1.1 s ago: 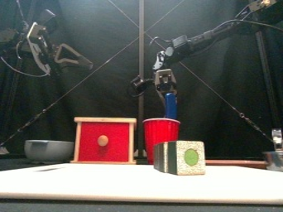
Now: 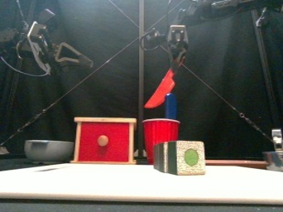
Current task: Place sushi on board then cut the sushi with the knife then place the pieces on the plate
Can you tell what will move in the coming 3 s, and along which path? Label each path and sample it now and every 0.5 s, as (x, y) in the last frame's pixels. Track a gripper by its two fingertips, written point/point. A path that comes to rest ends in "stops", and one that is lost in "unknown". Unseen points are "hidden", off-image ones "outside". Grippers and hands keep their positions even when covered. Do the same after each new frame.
red plastic knife: (163, 88) (172, 58) (180, 35) (179, 47) (173, 64) (168, 80) (166, 89)
left gripper: (92, 64)/(91, 67) (95, 47)/(93, 50) (97, 25)/(95, 29) (102, 20)/(106, 37) (118, 44)/(120, 59) (130, 74)/(127, 86) (137, 88)/(128, 95)
right gripper: (173, 73)/(176, 72) (189, 47)/(191, 46) (205, 29)/(206, 27) (209, 42)/(210, 40) (203, 58)/(205, 56) (198, 71)/(201, 69) (195, 79)/(198, 77)

